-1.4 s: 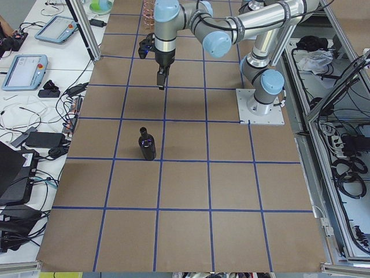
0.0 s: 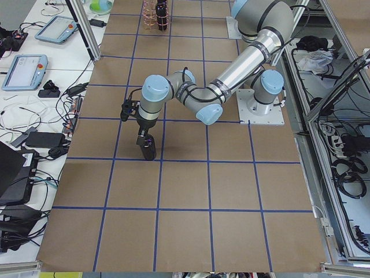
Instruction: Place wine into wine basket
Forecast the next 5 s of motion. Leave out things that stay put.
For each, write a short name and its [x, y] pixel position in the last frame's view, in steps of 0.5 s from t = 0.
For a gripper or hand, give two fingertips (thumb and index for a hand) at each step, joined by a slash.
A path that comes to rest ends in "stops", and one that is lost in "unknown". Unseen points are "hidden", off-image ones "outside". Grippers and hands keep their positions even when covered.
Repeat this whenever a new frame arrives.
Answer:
dark wine bottle: [147, 145] [147, 145] [147, 145] [147, 145] [148, 139] [152, 123] [166, 102] [179, 81] [188, 70] [191, 68] [191, 68]
human hand: outside outside outside outside [15, 28]/[16, 30] [13, 25]/[14, 28] [11, 24]/[12, 28] [9, 24]/[10, 27] [8, 24]/[9, 27] [8, 24]/[9, 28] [13, 27]/[14, 30]
robot's left gripper: [140, 143]/[145, 126] [139, 141]/[143, 124] [140, 139]/[143, 126] [143, 140]/[145, 132] [144, 138]/[145, 132] [148, 114]/[149, 108] [161, 84]/[162, 79] [175, 64]/[175, 59] [185, 60]/[185, 56] [189, 58]/[187, 54] [188, 58]/[186, 55]

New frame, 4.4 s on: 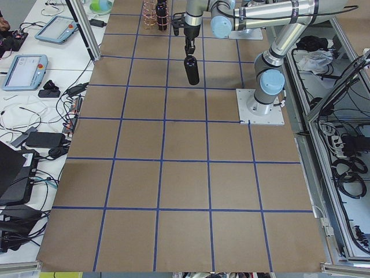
human hand: [8, 24]/[9, 27] [12, 27]/[14, 30] [15, 29]/[16, 32] stops
robot's left gripper: [189, 58]/[188, 54] [188, 58]/[186, 54] [193, 57]/[190, 54] [193, 56]/[190, 54] [196, 58]/[192, 56] [198, 60]/[194, 57] [197, 60]/[193, 57] stops

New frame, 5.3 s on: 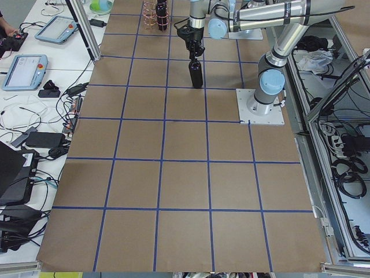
robot's left gripper: [195, 62]/[191, 59] [195, 62]/[191, 59] [197, 63]/[189, 57] [196, 63]/[188, 56] [190, 68]/[183, 58] [182, 70]/[179, 57] [185, 89]/[183, 72] [182, 81]/[183, 65] [179, 74]/[182, 59] [182, 80]/[184, 65] [184, 86]/[186, 70]
robot's right gripper: outside outside outside outside outside outside outside [183, 8]/[182, 0] [187, 25]/[188, 16] [191, 37]/[193, 27] [194, 46]/[197, 37]

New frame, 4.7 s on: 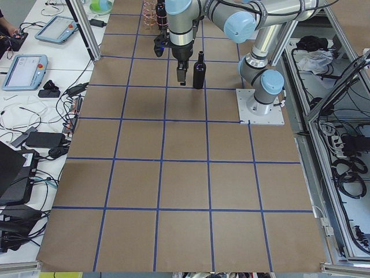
robot's right gripper: [191, 42]/[194, 32] [196, 50]/[198, 40] [197, 57]/[200, 47] [199, 61]/[202, 50] [200, 63]/[202, 53] [201, 63]/[203, 56] [202, 64]/[204, 57] [204, 62]/[204, 62] [205, 62]/[205, 62] [204, 65]/[205, 58] [201, 64]/[201, 56]

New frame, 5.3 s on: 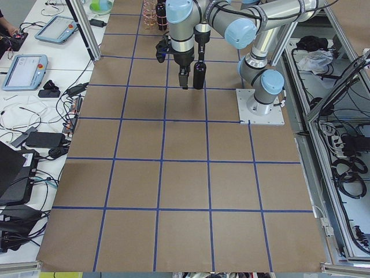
dark wine bottle: [199, 72] [197, 63] [193, 50] [187, 37] [177, 25] [166, 14] [160, 8] hidden hidden hidden hidden
robot's left gripper: [185, 89]/[188, 73] [186, 89]/[188, 73] [185, 88]/[188, 72] [181, 75]/[182, 59] [179, 53]/[179, 40] [175, 38]/[176, 27] [175, 37]/[177, 26] [177, 38]/[179, 27] [178, 42]/[180, 30] stops
robot's right gripper: [200, 64]/[201, 56] [201, 62]/[201, 59] [197, 52]/[197, 48] [187, 18]/[187, 14] outside outside outside outside outside outside outside

